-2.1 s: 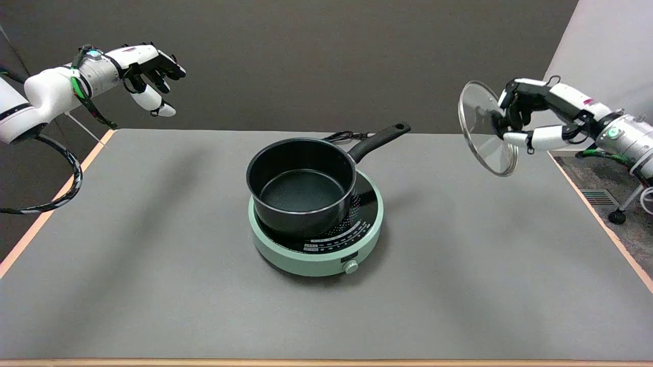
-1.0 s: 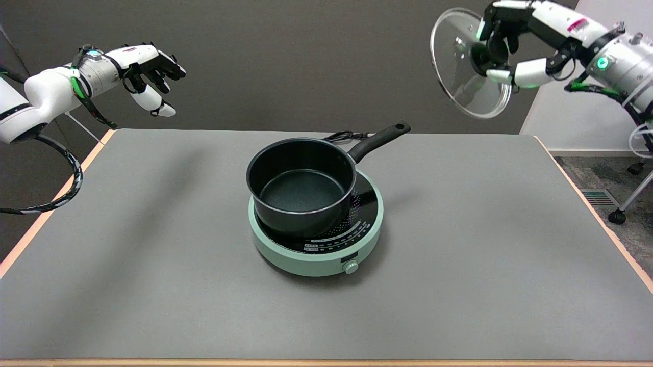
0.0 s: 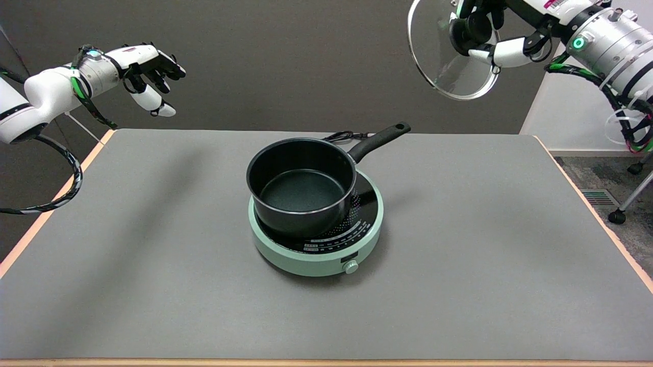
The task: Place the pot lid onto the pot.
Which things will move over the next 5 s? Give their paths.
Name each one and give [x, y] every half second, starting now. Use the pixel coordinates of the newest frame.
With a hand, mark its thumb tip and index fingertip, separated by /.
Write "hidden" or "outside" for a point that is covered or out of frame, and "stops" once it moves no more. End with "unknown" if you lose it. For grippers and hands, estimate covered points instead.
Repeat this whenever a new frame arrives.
glass pot lid with black knob: [454, 40] [452, 42] [443, 41] [418, 41] [384, 45] [350, 67] [334, 92] [323, 117] [317, 134] [314, 145] [307, 152]
right robot hand: [470, 53]/[460, 23] [467, 57]/[458, 26] [458, 55]/[448, 24] [435, 55]/[424, 25] [403, 57]/[390, 30] [369, 75]/[350, 48] [354, 96]/[330, 72] [343, 118]/[316, 98] [336, 132]/[308, 115] [331, 142]/[304, 126] [324, 148]/[295, 133]

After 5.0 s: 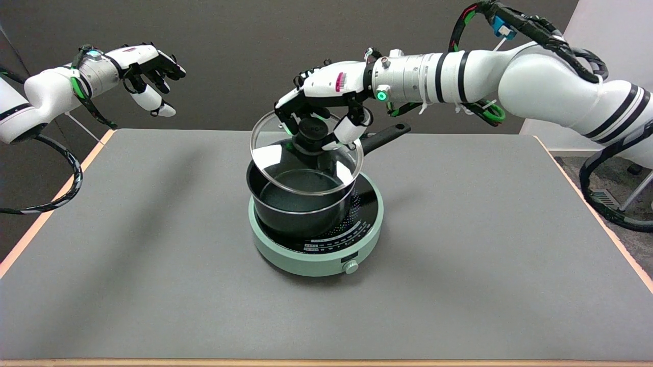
glass pot lid with black knob: [307, 152] [299, 161] [298, 168] [302, 171] [307, 169] [309, 162] [322, 156] [324, 154] [324, 162] [326, 166] [326, 150]
black saucepan: [305, 186] [305, 186] [305, 186] [308, 186] [313, 186] [313, 186] [313, 186] [313, 186] [313, 186] [315, 180] [315, 177]
right robot hand: [324, 148]/[295, 133] [316, 155]/[287, 141] [313, 162]/[284, 148] [316, 165]/[287, 151] [319, 163]/[291, 150] [326, 156]/[299, 142] [342, 155]/[313, 140] [344, 154]/[316, 140] [344, 161]/[316, 147] [346, 164]/[320, 151] [346, 150]/[320, 137]

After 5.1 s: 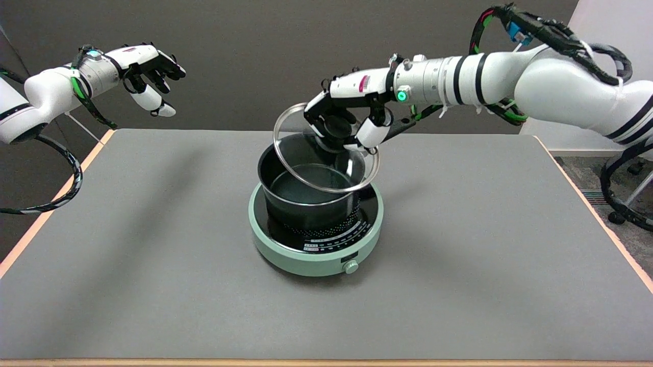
glass pot lid with black knob: [325, 147] [329, 138] [338, 149] [334, 149] [317, 145] [310, 149] [307, 155] [308, 160] [313, 166] stops
right robot hand: [346, 147]/[319, 134] [347, 136]/[320, 124] [354, 142]/[327, 134] [348, 139]/[319, 133] [331, 133]/[301, 130] [324, 137]/[295, 134] [319, 142]/[292, 139] [320, 147]/[294, 144] [325, 151]/[298, 149] stops

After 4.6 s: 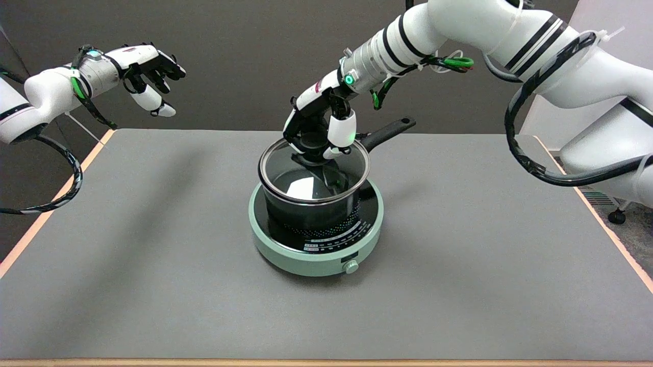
right robot hand: [326, 154]/[300, 151] [322, 151]/[297, 148] [319, 153]/[294, 149] [322, 155]/[296, 151] [324, 157]/[298, 153] [323, 157]/[297, 154] [321, 158]/[295, 155] [321, 152]/[293, 145] [325, 138]/[293, 119] [329, 126]/[292, 98] outside

